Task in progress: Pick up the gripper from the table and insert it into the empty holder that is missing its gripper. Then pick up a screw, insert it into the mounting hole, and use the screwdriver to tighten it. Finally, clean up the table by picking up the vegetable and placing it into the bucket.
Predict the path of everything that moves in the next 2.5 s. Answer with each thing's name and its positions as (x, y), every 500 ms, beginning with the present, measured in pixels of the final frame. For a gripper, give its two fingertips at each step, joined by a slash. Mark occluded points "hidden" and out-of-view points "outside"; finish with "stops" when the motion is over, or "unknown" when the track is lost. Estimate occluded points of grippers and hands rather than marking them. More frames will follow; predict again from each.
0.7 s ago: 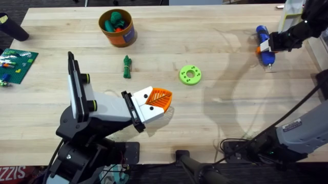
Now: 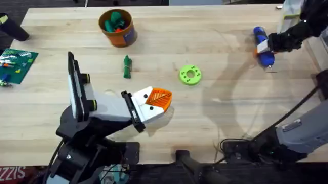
right gripper: (255, 53)/(269, 52) (252, 46)/(268, 46) (250, 40)/(268, 39) (250, 40)/(268, 39) (249, 43)/(267, 41) (253, 39)/(265, 39)

